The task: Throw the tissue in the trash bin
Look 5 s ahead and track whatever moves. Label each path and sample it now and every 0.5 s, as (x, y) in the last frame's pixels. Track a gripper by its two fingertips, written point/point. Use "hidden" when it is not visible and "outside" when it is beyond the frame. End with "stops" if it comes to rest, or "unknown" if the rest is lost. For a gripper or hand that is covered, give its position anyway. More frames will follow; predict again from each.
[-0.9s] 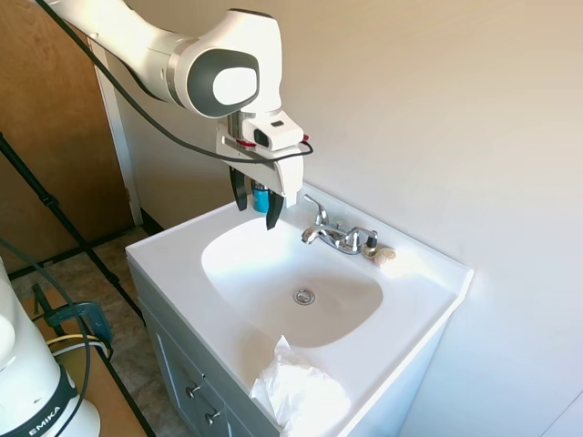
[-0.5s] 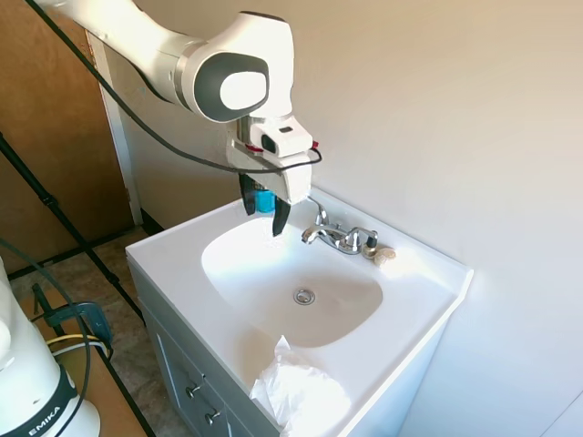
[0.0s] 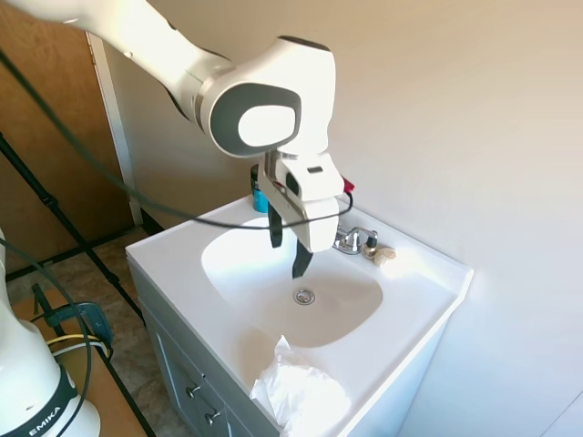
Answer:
white crumpled tissue: (300, 393) (300, 393) (300, 393) (300, 393) (302, 392) (306, 377) (313, 335) (260, 178) (222, 136) (192, 156) (187, 181)
gripper: (298, 279)/(279, 249) (303, 348)/(291, 307) (302, 395)/(294, 348) (297, 414)/(289, 366) (297, 406)/(291, 368) (302, 388)/(298, 369) (309, 341)/(309, 340) (270, 179)/(270, 179) (221, 135)/(221, 135) (192, 159)/(192, 159) (186, 178)/(186, 178)

